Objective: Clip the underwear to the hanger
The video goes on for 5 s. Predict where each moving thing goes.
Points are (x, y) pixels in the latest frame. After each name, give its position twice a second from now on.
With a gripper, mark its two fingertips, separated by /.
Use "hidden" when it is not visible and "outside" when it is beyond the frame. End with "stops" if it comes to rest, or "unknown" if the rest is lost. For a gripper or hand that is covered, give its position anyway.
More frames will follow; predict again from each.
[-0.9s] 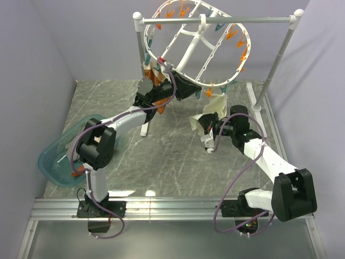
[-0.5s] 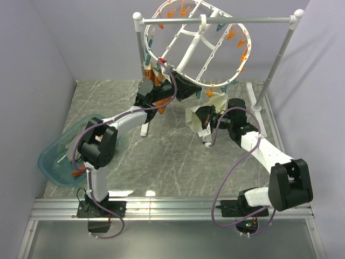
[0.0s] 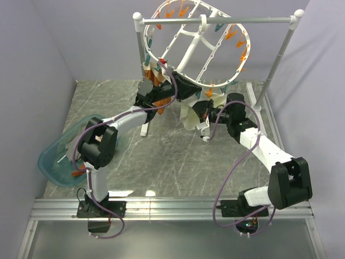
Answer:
white round clip hanger: (197, 43) (196, 44) (196, 44) (195, 45) (195, 45) (194, 45) (193, 44) (193, 43) (193, 42) (205, 45) (208, 46)
orange underwear: (156, 90) (156, 90) (156, 90) (155, 90) (155, 90) (155, 90) (156, 89) (157, 89) (157, 89) (166, 88) (165, 89)
robot's left gripper: (202, 88)/(202, 89) (202, 89)/(202, 89) (201, 89)/(201, 90) (201, 89)/(201, 90) (200, 89)/(200, 90) (199, 90)/(199, 91) (199, 90)/(200, 90) (200, 89)/(200, 90) (200, 89)/(200, 90) (199, 87)/(201, 93) (194, 80)/(200, 96)
robot's right gripper: (189, 104)/(189, 104) (189, 103)/(189, 103) (188, 101)/(188, 101) (189, 99)/(189, 99) (189, 99)/(189, 99) (190, 99)/(190, 99) (191, 99)/(191, 99) (191, 95)/(191, 95) stops

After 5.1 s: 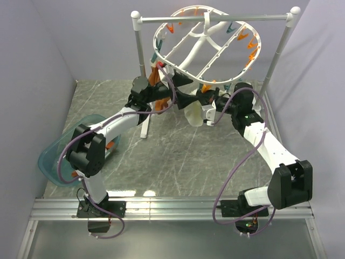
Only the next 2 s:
orange underwear: (163, 89) (168, 94) (167, 93) (164, 90) (164, 93)
robot's left gripper: (193, 82)/(198, 97) (185, 85)/(190, 100) (181, 88)/(186, 102) (159, 89)/(169, 96) (127, 91)/(141, 92)
robot's right gripper: (193, 92)/(193, 92) (194, 90)/(194, 90) (197, 102)/(198, 94) (206, 129)/(209, 114) (222, 132)/(237, 117)

